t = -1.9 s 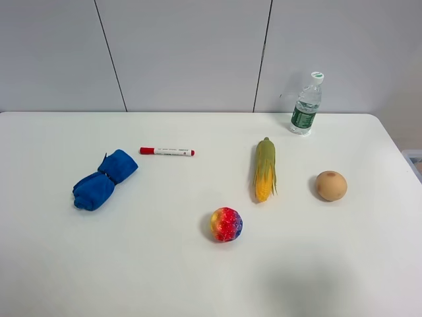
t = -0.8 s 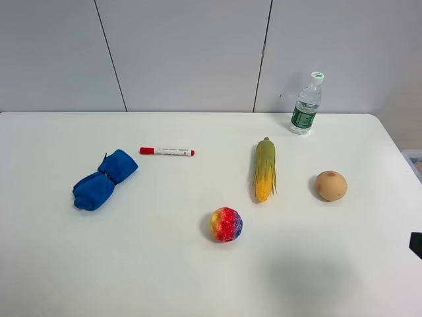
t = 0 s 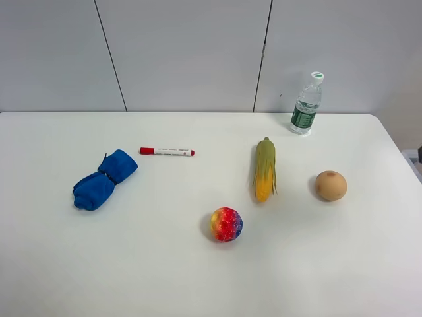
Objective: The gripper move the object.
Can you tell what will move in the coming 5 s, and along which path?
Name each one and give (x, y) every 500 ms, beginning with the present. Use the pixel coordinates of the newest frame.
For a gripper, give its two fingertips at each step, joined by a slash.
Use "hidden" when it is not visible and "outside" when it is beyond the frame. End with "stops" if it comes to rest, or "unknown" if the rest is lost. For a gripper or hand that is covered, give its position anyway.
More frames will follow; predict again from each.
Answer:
tan round fruit: (331, 186) (331, 186) (331, 186) (331, 186) (331, 186) (331, 186) (331, 187) (331, 188) (334, 183) (346, 161) (324, 81)
black robot gripper: outside outside (344, 173)/(400, 168) (331, 179)/(383, 176) (318, 184)/(366, 184) (310, 189)/(353, 190) (315, 190)/(351, 190) (319, 191)/(349, 190) (325, 187)/(350, 184) (338, 165)/(361, 161) (317, 88)/(341, 78)

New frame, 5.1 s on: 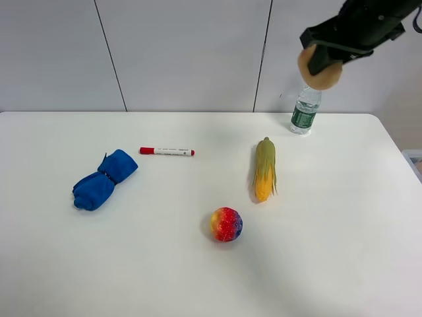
tan round fruit: (320, 67) (253, 56) (236, 88) (219, 119) (225, 145) (227, 152) stops
black robot gripper: (313, 75)/(337, 63) (247, 59)/(265, 52) (232, 93)/(246, 85) (217, 127)/(228, 118) (221, 151)/(232, 141) (222, 158)/(235, 147) (220, 161)/(238, 149) (218, 160)/(249, 142) (231, 131)/(271, 112) (269, 109)/(315, 87) outside

